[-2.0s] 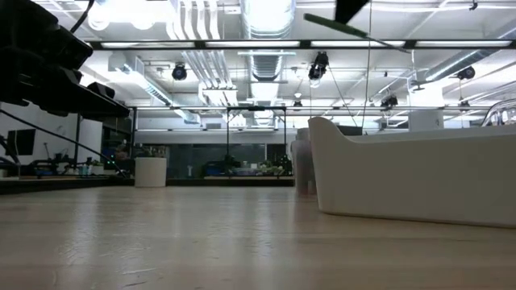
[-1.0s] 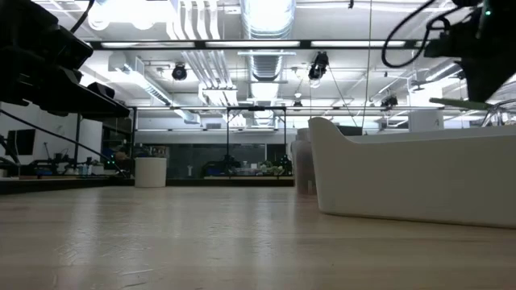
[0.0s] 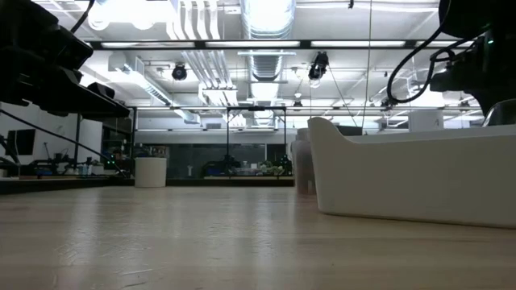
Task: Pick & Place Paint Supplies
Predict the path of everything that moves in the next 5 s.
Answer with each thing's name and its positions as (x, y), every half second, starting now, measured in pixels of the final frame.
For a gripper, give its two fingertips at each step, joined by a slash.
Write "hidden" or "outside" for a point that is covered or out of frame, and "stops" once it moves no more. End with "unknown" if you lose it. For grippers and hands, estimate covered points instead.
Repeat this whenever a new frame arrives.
robot's left gripper: (128, 115)/(114, 112) (128, 115)/(114, 112) (128, 116)/(114, 112) (128, 116)/(114, 112) (128, 116)/(114, 112) (128, 116)/(114, 112) (128, 117)/(114, 113) (128, 117)/(114, 113) (128, 117)/(114, 113) (130, 117)/(117, 114) (136, 102)/(130, 88)
robot's right gripper: (497, 134)/(500, 133) (484, 131)/(502, 129) (391, 68)/(400, 71) (355, 7)/(356, 13) outside/(396, 2) outside/(419, 8) outside outside stops

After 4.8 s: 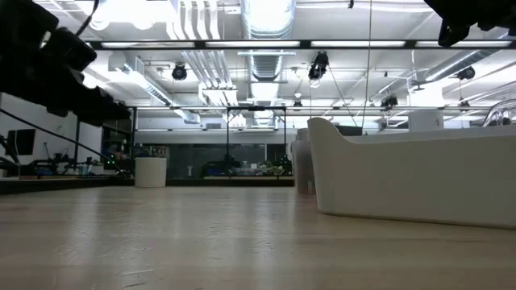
robot's left gripper: (129, 117)/(117, 112) (141, 89)/(136, 75) (140, 87)/(134, 73) (7, 66)/outside outside outside outside outside outside outside outside

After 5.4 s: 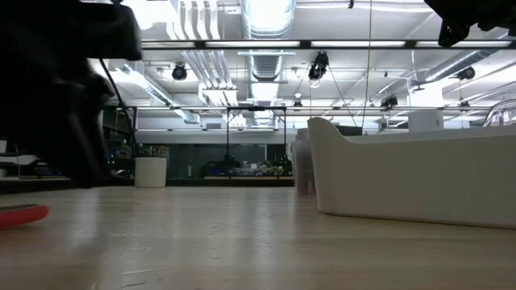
red-handled scissors: (12, 217) (12, 217) (12, 217) (12, 217) (11, 217) (11, 217) (20, 184) (54, 123) (158, 47) (249, 19) (315, 26)
robot's left gripper: (102, 174)/(87, 183) (72, 142)/(74, 130) (1, 152)/(0, 141) outside outside outside outside (78, 126)/(84, 119) (190, 28)/(196, 19) (252, 1)/outside (306, 7)/outside

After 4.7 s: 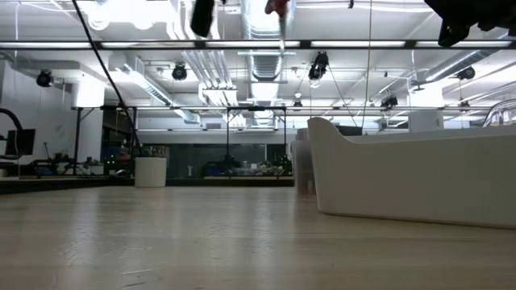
red-handled scissors: (280, 16) (339, 32) (400, 39) (425, 62) (431, 70) (425, 59) (392, 31) (391, 33) (384, 24) (371, 13) (365, 16)
robot's left gripper: outside (322, 21)/(326, 11) (369, 42)/(372, 33) (400, 58)/(403, 49) (398, 72)/(402, 64) (411, 52)/(415, 42) (391, 21)/(396, 11) (395, 18)/(400, 7) outside outside outside

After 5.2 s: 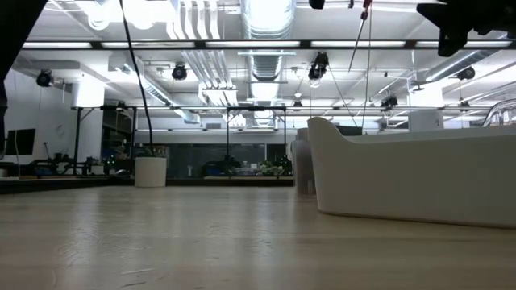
robot's right gripper: outside/(417, 8) outside/(410, 3) outside outside outside outside outside outside outside/(398, 1) outside/(393, 5) outside/(392, 5)

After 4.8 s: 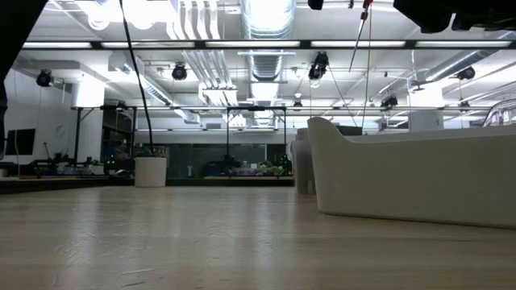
robot's right gripper: outside/(392, 5) outside/(392, 5) outside/(383, 15) (375, 3)/(365, 24) outside/(341, 8) outside/(340, 6) outside/(341, 9) outside/(342, 8) stops

